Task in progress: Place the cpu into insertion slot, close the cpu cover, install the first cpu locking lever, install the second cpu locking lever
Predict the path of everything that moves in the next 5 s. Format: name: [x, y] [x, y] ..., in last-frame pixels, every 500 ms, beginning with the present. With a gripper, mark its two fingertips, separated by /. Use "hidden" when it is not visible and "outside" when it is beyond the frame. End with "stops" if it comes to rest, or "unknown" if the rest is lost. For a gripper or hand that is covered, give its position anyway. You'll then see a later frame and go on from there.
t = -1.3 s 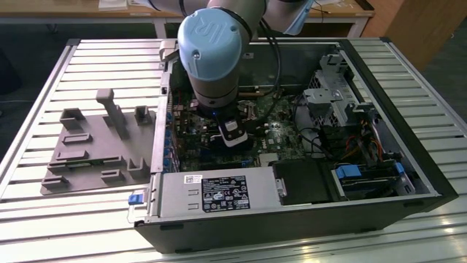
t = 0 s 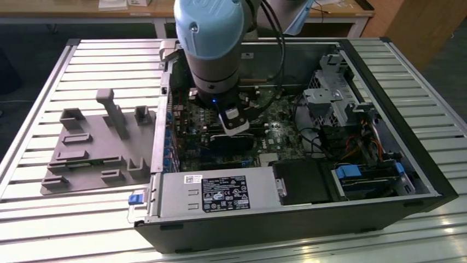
gripper: [221, 117]/[221, 117] [222, 114]/[221, 114] [223, 116]/[223, 116] [227, 116]/[227, 116] [230, 116]/[230, 116] [233, 116]/[233, 116] [237, 115]/[237, 115] [239, 115]/[239, 115] [240, 114]/[240, 114] stops

